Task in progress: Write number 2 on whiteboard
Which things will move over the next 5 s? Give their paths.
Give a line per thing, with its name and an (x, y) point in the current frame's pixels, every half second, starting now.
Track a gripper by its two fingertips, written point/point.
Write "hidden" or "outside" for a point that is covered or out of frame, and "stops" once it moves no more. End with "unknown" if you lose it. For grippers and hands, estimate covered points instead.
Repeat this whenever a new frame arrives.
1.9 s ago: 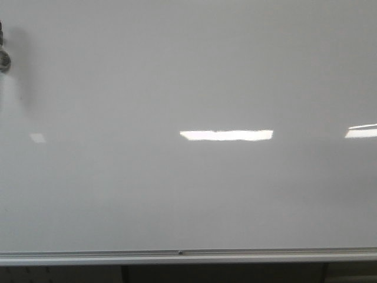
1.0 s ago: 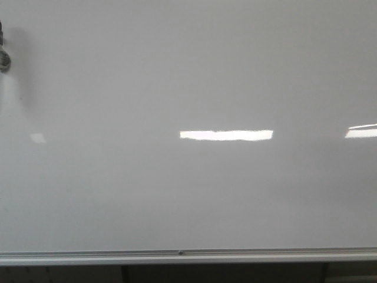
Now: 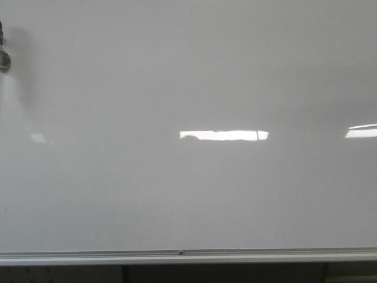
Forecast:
black and white marker with magnet: (2, 59) (2, 59) (2, 59) (2, 59) (2, 59) (2, 59) (2, 59) (2, 59) (0, 50) (7, 9) (87, 29)
left gripper: outside outside outside outside outside outside (22, 54)/(18, 80) (24, 56)/(10, 82) (6, 54)/(1, 62) (4, 24)/(0, 22) (77, 63)/(74, 44)

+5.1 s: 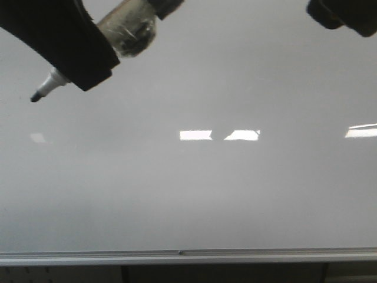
black and white marker with magnet: (112, 38) (166, 44) (171, 43) (172, 43) (187, 50) (343, 16) (365, 22) (330, 19) (306, 23) (313, 46) (304, 74)
left gripper: (99, 77)/(97, 53) (145, 94)/(140, 65) (150, 93)/(144, 64) (150, 94)/(144, 65) (149, 72)/(163, 50) outside outside outside outside outside outside
right gripper: (356, 28)/(321, 19) (267, 24)/(232, 11) (238, 22)/(224, 8) (224, 26)/(216, 10) (234, 34)/(219, 17) outside outside (331, 13)/(335, 27) (298, 14)/(310, 28) (301, 45)/(316, 58) (294, 78)/(308, 91)

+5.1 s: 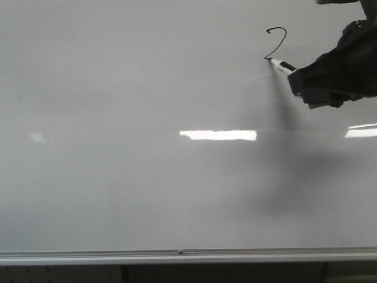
black and white marker with magnet: (302, 78) (329, 54) (359, 47) hidden (366, 77) (351, 75) (234, 44) (91, 0) hidden (5, 43) (14, 54)
left gripper: outside outside (62, 24)/(81, 7) (351, 106)/(336, 74) (376, 139)/(353, 104) (352, 128)/(336, 108) (204, 66)/(183, 59) (66, 6)/(46, 4) outside outside outside
right gripper: (292, 83)/(306, 96) (329, 43)/(333, 70) outside outside outside outside outside outside outside outside outside

